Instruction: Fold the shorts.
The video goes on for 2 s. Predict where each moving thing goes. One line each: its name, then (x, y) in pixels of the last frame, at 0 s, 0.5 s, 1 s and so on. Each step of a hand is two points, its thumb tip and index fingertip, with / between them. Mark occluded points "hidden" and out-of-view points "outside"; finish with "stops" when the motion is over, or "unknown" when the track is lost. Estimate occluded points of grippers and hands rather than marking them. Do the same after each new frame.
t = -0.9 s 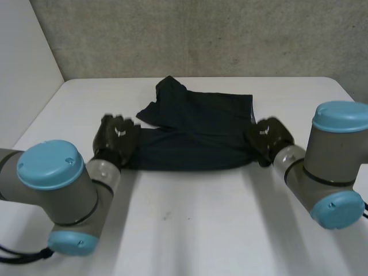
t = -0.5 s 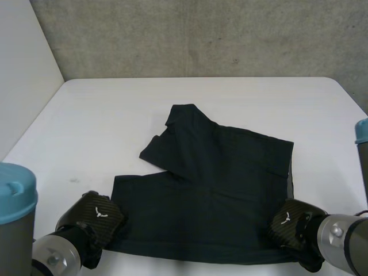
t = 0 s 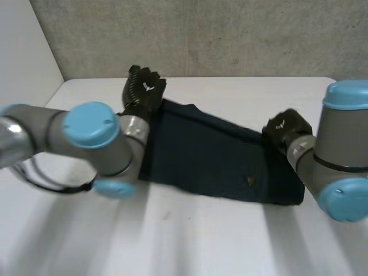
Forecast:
dark shorts: (218, 155) (220, 153) (214, 152) (225, 163) (231, 169)
left robot hand: (159, 101) (173, 103) (151, 142) (150, 163) (149, 175)
right robot hand: (266, 141)/(263, 133) (282, 98)/(277, 79) (282, 197)/(276, 158) (265, 158)/(256, 139) (255, 135)/(244, 127)

